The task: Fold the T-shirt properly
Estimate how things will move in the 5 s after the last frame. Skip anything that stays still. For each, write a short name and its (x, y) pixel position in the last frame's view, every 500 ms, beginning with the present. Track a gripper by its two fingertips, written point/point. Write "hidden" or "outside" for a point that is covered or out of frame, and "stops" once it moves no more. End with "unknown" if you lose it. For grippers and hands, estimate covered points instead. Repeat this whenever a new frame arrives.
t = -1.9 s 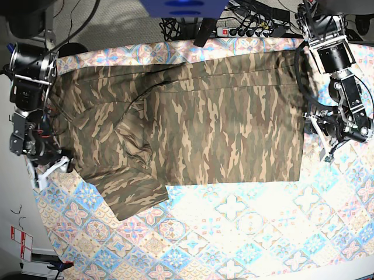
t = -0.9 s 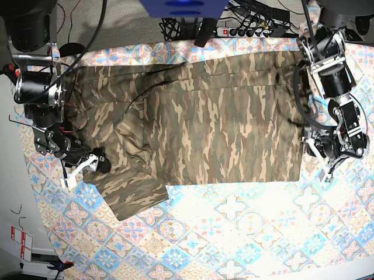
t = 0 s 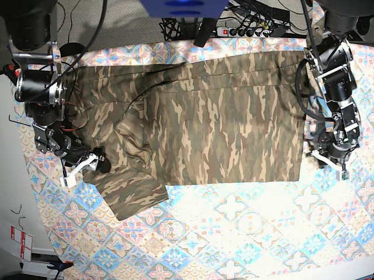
camouflage T-shirt: (181, 126) (181, 126) (181, 126) (181, 126) (183, 124) (184, 120) (183, 116) (181, 110) (176, 99) (174, 90) (172, 83)
robot's left gripper: (329, 157)/(319, 159) (301, 161)/(291, 163) (275, 162)/(265, 162) (270, 161)/(269, 161) (283, 154)/(282, 154) (298, 157)/(298, 157) (298, 159)/(297, 159) (296, 147)/(295, 147) (297, 125)/(296, 124) (302, 118)/(301, 117) (305, 108)/(304, 107)
robot's right gripper: (109, 158)/(96, 156) (109, 158)/(96, 155) (110, 158)/(96, 155) (106, 155)/(99, 154) (104, 152)/(103, 152) (106, 155)/(105, 155) (93, 145)/(92, 145) (72, 136)/(71, 136) (64, 115)/(64, 115) (56, 100)/(56, 101) (61, 86)/(60, 86)

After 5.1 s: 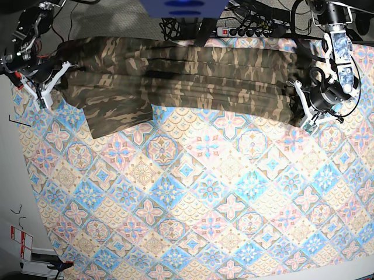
camouflage T-shirt: (172, 81) (175, 76) (175, 76) (174, 77) (174, 77) (174, 77) (173, 77) (173, 78) (171, 80) (178, 99) (185, 126)
robot's left gripper: (305, 109)/(304, 109) (305, 95)/(300, 92) (308, 98)/(299, 91) (309, 98)/(299, 91) (309, 98)/(299, 92) (309, 98)/(299, 92) (309, 98)/(299, 92) (309, 100)/(299, 94) (302, 99)/(301, 98) (303, 116)/(302, 116) (304, 138)/(303, 138)
robot's right gripper: (62, 80)/(61, 80) (73, 58)/(67, 59) (73, 62)/(60, 65) (67, 70)/(40, 74) (57, 75)/(29, 78) (52, 70)/(26, 65) (71, 68)/(49, 61) (66, 69)/(54, 67) (61, 69)/(59, 68) (74, 114)/(72, 114) (90, 155)/(88, 155)

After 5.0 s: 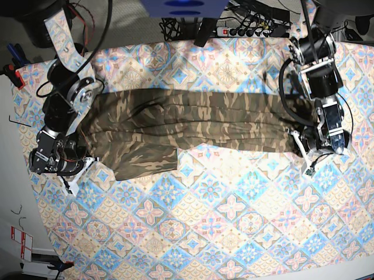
camouflage T-shirt: (185, 126) (177, 138) (176, 143) (176, 143) (177, 141) stops
robot's left gripper: (304, 138)/(303, 138) (308, 140)/(307, 140) (309, 138)/(308, 138) (308, 134)/(307, 134) (309, 133)/(308, 133) (307, 132)/(306, 131) stops
robot's right gripper: (90, 155)/(88, 155) (79, 165)/(78, 165) (72, 158)/(70, 157) (58, 163)/(40, 156) (64, 176)/(42, 178) (110, 184)/(88, 190) (129, 186)/(109, 187) (123, 175)/(104, 173) (149, 173)/(130, 174) (148, 170)/(145, 170) (135, 182)/(134, 183)

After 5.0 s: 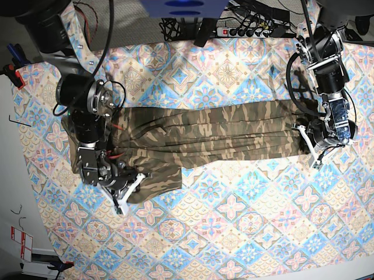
camouflage T-shirt: (178, 140) (178, 137) (179, 134) (180, 131) (182, 129) (183, 127) (187, 125) (193, 123) (198, 122) stops
robot's left gripper: (308, 130)/(307, 130) (306, 130)/(305, 129) (302, 130)/(301, 129) (301, 129)/(300, 129) (301, 129)/(300, 128) (305, 129)/(304, 128) (323, 116)/(313, 112) (340, 141)/(328, 135) (368, 93)/(355, 91) (338, 89)/(321, 90) (325, 89)/(311, 93)
robot's right gripper: (135, 182)/(134, 183) (112, 176)/(111, 176) (113, 141)/(112, 141) (107, 119)/(106, 119) (108, 116)/(89, 119) (86, 135)/(65, 136) (89, 134)/(68, 135) (89, 133)/(68, 134) (89, 133)/(68, 134) (103, 123)/(82, 127) (102, 125)/(81, 129)

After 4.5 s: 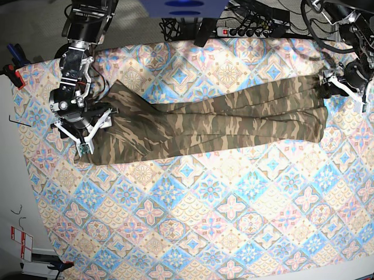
camouflage T-shirt: (198, 122) (198, 122) (198, 122) (197, 122) (196, 123) (191, 125) (181, 129) (156, 129) (152, 128) (153, 128) (155, 128)
robot's left gripper: (338, 89)/(321, 90) (325, 89)/(311, 93) (314, 106)/(302, 111) (310, 109)/(297, 113) (293, 108)/(292, 108) (303, 130)/(302, 130) (272, 145)/(270, 144) (201, 152)/(199, 151) (175, 144)/(173, 142) (154, 148)/(142, 132) (192, 169)/(183, 157)
robot's right gripper: (103, 123)/(82, 127) (102, 125)/(81, 129) (101, 125)/(81, 129) (102, 121)/(81, 125) (102, 118)/(81, 122) (101, 120)/(81, 124) (102, 121)/(81, 125) (95, 119)/(74, 121) (77, 113)/(57, 112) (76, 114)/(56, 113) (70, 138)/(49, 138)

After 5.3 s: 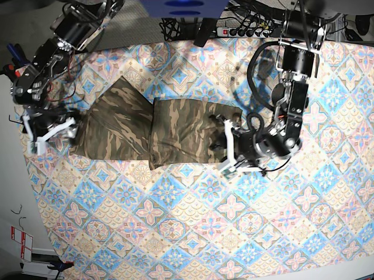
camouflage T-shirt: (156, 128) (156, 128) (156, 128) (152, 129) (133, 133) (142, 137) (159, 139) (165, 135) (168, 134) stops
robot's left gripper: (222, 155)/(213, 143) (265, 156)/(254, 145) (275, 156)/(264, 145) (284, 133)/(274, 125) (229, 129)/(219, 121) (206, 131)/(196, 124) (206, 131)/(195, 124) (217, 130)/(207, 123) (228, 125)/(219, 119) (234, 126)/(223, 117) (198, 152)/(191, 143)
robot's right gripper: (76, 139)/(51, 135) (73, 128)/(58, 117) (100, 134)/(85, 125) (116, 128)/(109, 125) (88, 132)/(87, 132) (100, 151)/(98, 151) (155, 146)/(153, 147) (182, 123)/(165, 137) (219, 141)/(203, 163) (168, 155)/(162, 159) (142, 130)/(138, 131)

